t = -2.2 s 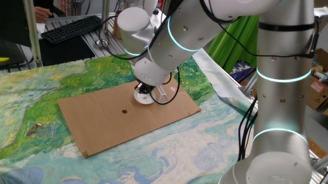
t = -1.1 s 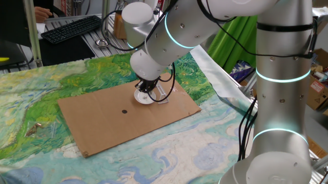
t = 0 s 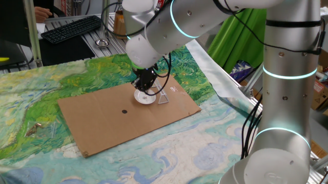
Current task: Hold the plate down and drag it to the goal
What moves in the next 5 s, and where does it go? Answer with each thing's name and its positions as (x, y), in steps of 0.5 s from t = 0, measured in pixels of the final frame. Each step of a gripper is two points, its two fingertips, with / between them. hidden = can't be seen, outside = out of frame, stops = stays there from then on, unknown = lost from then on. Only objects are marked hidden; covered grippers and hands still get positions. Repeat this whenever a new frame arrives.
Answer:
gripper: (146, 92)/(146, 92) (142, 93)/(142, 93) (138, 94)/(138, 94) (135, 95)/(135, 95) (133, 96)/(133, 96) (132, 98)/(132, 98) (133, 101)/(133, 101) stops

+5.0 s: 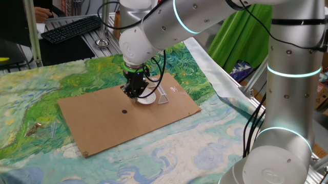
small white plate: (145, 96) (147, 96) (148, 95) (150, 95) (150, 95) stops
gripper: (135, 101)/(135, 101) (136, 100)/(136, 100) (137, 100)/(137, 100) (139, 99)/(139, 99) (140, 99)/(140, 99) (141, 99)/(141, 99) (142, 98)/(142, 98) (140, 97)/(140, 97) (141, 95)/(141, 95) (143, 95)/(143, 95) (145, 95)/(145, 95)

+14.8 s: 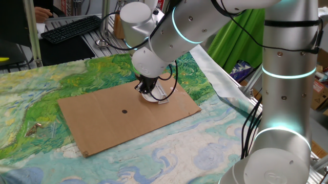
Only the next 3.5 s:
gripper: (149, 94)/(149, 94) (149, 94)/(149, 94) (148, 94)/(148, 94) (147, 94)/(147, 94) (144, 94)/(144, 94) (139, 95)/(139, 95) (134, 96)/(134, 96) (131, 98)/(131, 98)

